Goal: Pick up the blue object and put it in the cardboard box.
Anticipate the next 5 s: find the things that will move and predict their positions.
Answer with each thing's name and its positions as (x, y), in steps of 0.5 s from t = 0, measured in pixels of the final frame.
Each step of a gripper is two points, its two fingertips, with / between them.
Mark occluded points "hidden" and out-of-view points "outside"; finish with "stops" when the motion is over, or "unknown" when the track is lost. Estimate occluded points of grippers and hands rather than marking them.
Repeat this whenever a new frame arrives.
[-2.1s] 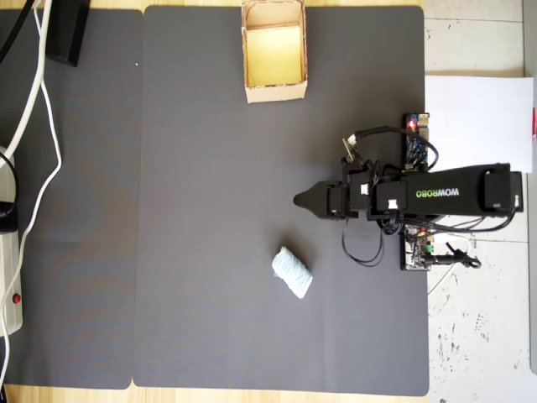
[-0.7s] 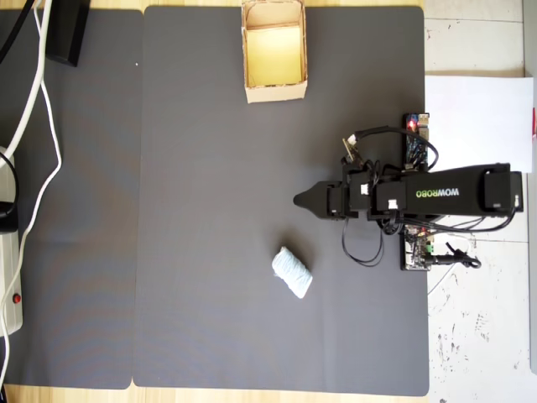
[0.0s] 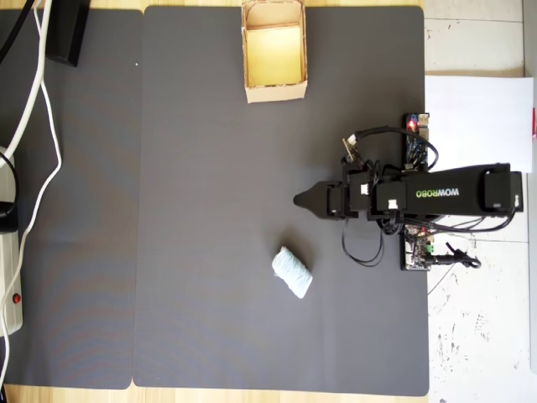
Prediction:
black robot gripper: (294, 200)/(297, 200) (294, 200)/(297, 200) (294, 200)/(297, 200) (294, 210)/(298, 209) (297, 232)/(300, 230) (301, 247)/(305, 245) (304, 255)/(308, 253) (298, 266)/(310, 258) (289, 278)/(310, 262) (282, 289)/(307, 267) (287, 280)/(301, 270)

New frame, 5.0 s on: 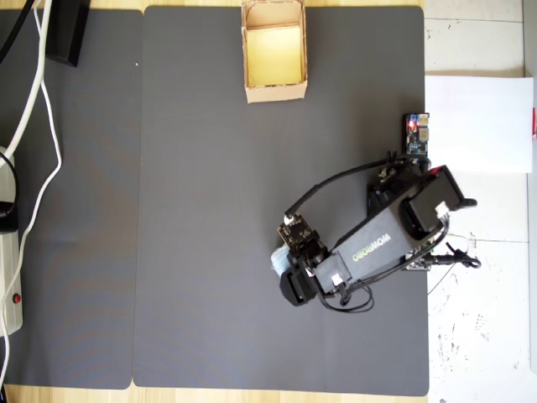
light blue rolled cloth: (289, 270) (290, 245) (296, 227) (285, 177) (292, 120) (280, 36) (282, 34) (274, 37) (258, 43) stops
black robot gripper: (287, 280)/(301, 270) (283, 264)/(292, 257) (289, 243)/(298, 239) (274, 187)/(284, 188) (279, 119)/(287, 128) (266, 26)/(274, 41) (268, 21)/(276, 39) (270, 17)/(276, 51) (273, 26)/(279, 63) (271, 115)/(278, 132) (271, 188)/(278, 189)

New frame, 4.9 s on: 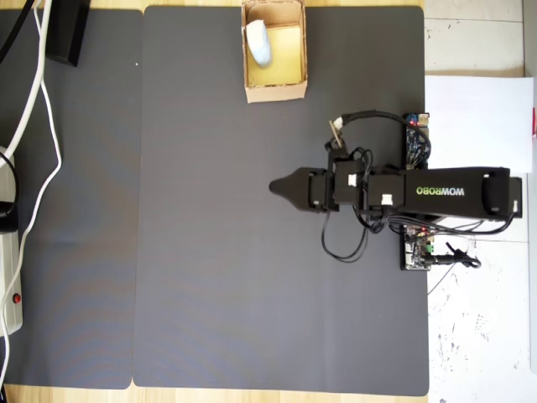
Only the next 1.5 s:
black robot gripper: (269, 186)/(277, 187) (278, 194)/(284, 194) (287, 201)/(291, 202) (294, 207)/(297, 207)

